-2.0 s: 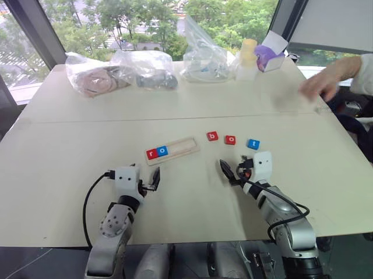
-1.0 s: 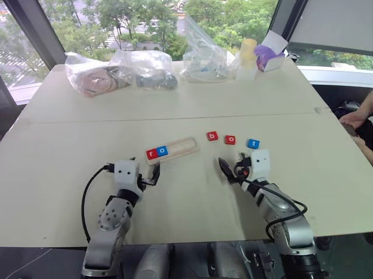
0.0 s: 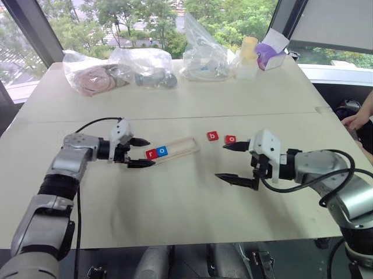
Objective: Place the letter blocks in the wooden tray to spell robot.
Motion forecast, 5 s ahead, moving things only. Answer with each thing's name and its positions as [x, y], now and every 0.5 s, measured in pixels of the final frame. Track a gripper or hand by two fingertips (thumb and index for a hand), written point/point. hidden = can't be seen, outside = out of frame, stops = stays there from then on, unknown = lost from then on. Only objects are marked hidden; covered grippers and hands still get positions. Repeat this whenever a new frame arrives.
wooden tray: [173, 151] [173, 151] [174, 150] [184, 169] [194, 190] stops
red letter r block: [152, 154] [152, 154] [153, 153] [161, 170] [170, 188] [169, 188] stops
blue letter o block: [162, 151] [162, 151] [164, 151] [173, 169] [182, 187] [181, 187] stops
red letter b block: [213, 136] [213, 136] [213, 136] [213, 136] [213, 136] [213, 136] [211, 136] [208, 136] [208, 135] [220, 146] [245, 177]
left gripper: [150, 144]/[156, 163] [152, 146]/[156, 166] [153, 146]/[157, 164] [162, 162]/[164, 183] [171, 179]/[171, 203] [170, 178]/[169, 205] [161, 172]/[164, 198] [152, 167]/[158, 192] [149, 162]/[158, 187] [152, 160]/[161, 185] [157, 158]/[167, 183]
right gripper: [222, 146]/[214, 174] [220, 146]/[212, 174] [220, 145]/[212, 174] [221, 145]/[213, 174] [219, 145]/[211, 174] [216, 143]/[207, 171] [210, 137]/[202, 159] [204, 131]/[197, 146] [203, 129]/[198, 139] [216, 142]/[215, 150] [244, 171]/[240, 177]
human hand on the right: [342, 121]/[348, 128] [344, 123]/[349, 128] [343, 123]/[348, 128] [344, 123]/[349, 128] [342, 122]/[346, 128] [337, 119]/[341, 125] [336, 118]/[339, 123] stops
human hand on the left: [356, 141]/[350, 137] [357, 140]/[351, 137] [356, 140]/[350, 137] [357, 140]/[351, 137] [353, 137]/[348, 135] [344, 127]/[342, 127] [345, 129]/[342, 128] [345, 132]/[342, 130] [346, 133]/[343, 130] stops

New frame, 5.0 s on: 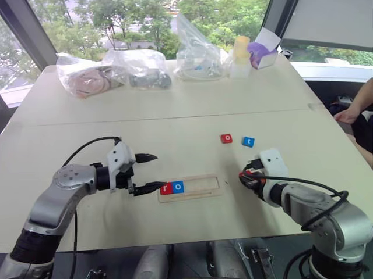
red letter b block: [245, 177] [245, 183] [245, 183] [239, 179] [220, 177] [193, 184] stops
left gripper: [157, 158]/[167, 183] [159, 157]/[167, 183] [157, 156]/[167, 182] [159, 162]/[165, 190] [159, 162]/[166, 190] [160, 166]/[165, 195] [161, 164]/[167, 194] [161, 166]/[167, 196] [161, 166]/[168, 196] [161, 166]/[167, 196] [158, 164]/[163, 193]
right gripper: [244, 171]/[240, 177] [261, 162]/[245, 180] [243, 169]/[247, 195] [234, 170]/[237, 188] [215, 170]/[217, 183] [188, 177]/[189, 190] [186, 178]/[187, 192] [185, 180]/[184, 193] [194, 159]/[191, 178] [212, 127]/[200, 145] [220, 133]/[214, 140]

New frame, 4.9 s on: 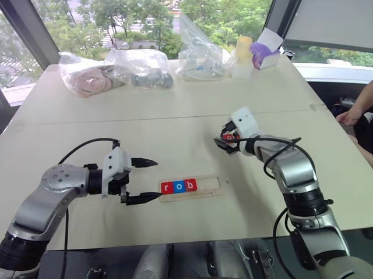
red letter o block: [228, 139] [226, 138] [234, 147] [243, 166] [248, 178] stops
right gripper: [221, 133]/[214, 139] [218, 133]/[213, 144] [229, 142]/[226, 150] [240, 160]/[237, 167] [252, 165]/[240, 177] [225, 154]/[219, 179] [193, 157]/[193, 185] [184, 159]/[185, 185] [216, 156]/[212, 182] [247, 161]/[240, 186] [245, 161]/[242, 186]

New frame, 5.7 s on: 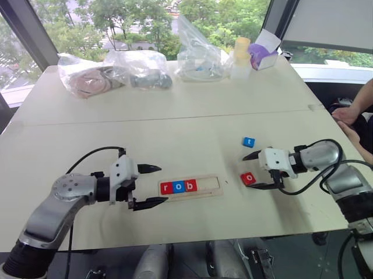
red letter o block: [248, 179] [243, 174] [214, 180] [204, 182] stops
blue letter t block: [249, 142] [249, 142] [249, 142] [249, 142] [249, 142] [249, 142] [249, 142] [249, 141] [247, 151] [245, 171] [246, 178]
left gripper: [162, 169]/[168, 198] [162, 166]/[169, 195] [163, 164]/[169, 193] [162, 167]/[169, 196] [161, 166]/[168, 195] [162, 164]/[169, 193] [164, 161]/[170, 190] [165, 163]/[171, 192] [168, 157]/[174, 187] [169, 152]/[175, 181] [171, 147]/[178, 175]
right gripper: [242, 159]/[245, 186] [239, 167]/[241, 180] [210, 173]/[213, 186] [200, 175]/[202, 189] [198, 172]/[201, 194] [219, 151]/[217, 172] [252, 121]/[242, 133] [247, 135]/[240, 141] [244, 147]/[238, 152] [252, 159]/[240, 171] [258, 161]/[244, 184]
human hand on the right: [335, 112]/[332, 116] [335, 112]/[333, 116] [337, 113]/[336, 118] [336, 116]/[338, 121] stops
human hand on the left: [340, 122]/[337, 122] [341, 122]/[338, 122] [343, 125]/[340, 124] [347, 133]/[343, 130] [346, 132]/[342, 129] [346, 131]/[342, 128] [348, 133]/[344, 130] [346, 132]/[342, 130] [348, 133]/[344, 130] [345, 129]/[342, 127] [344, 128]/[341, 126]

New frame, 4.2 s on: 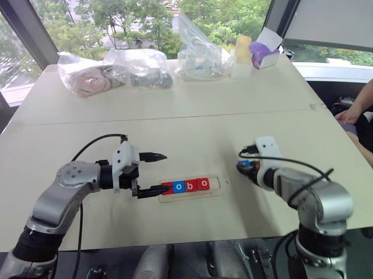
blue letter t block: [244, 164] [246, 175] [246, 178] [245, 177] [233, 181] [220, 183] [216, 183] stops
left gripper: [167, 157]/[173, 187] [170, 149]/[176, 177] [171, 149]/[178, 177] [173, 152]/[180, 181] stops
right gripper: [242, 160]/[237, 166] [258, 159]/[242, 175] [249, 166]/[244, 192] [244, 169]/[244, 186] [231, 173]/[232, 187] [218, 176]/[219, 189] [212, 174]/[214, 190] [209, 171]/[212, 195] [216, 163]/[219, 189] [219, 155]/[220, 181] [220, 155]/[220, 181]
human hand on the left: [347, 131]/[343, 129] [344, 128]/[341, 126] [344, 130]/[342, 128] [344, 130]/[342, 128] [345, 130]/[343, 128] [346, 131]/[343, 129] [346, 131]/[343, 129] [347, 132]/[344, 130] [346, 131]/[342, 128] [343, 126]/[340, 125] [343, 124]/[340, 124]

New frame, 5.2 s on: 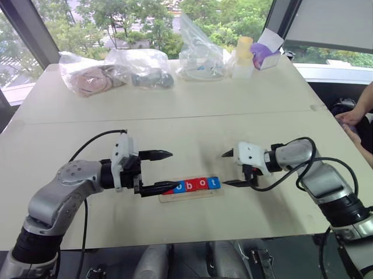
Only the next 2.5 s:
left gripper: [173, 155]/[180, 183] [173, 153]/[181, 182] [173, 153]/[181, 181] [174, 153]/[182, 181] [171, 156]/[179, 184] [167, 159]/[175, 187]
right gripper: [221, 156]/[222, 183] [217, 158]/[217, 185] [219, 158]/[218, 184] [213, 164]/[214, 193] [216, 164]/[218, 193] [223, 164]/[224, 194]
human hand on the left: [344, 124]/[341, 125] [348, 134]/[344, 131] stops

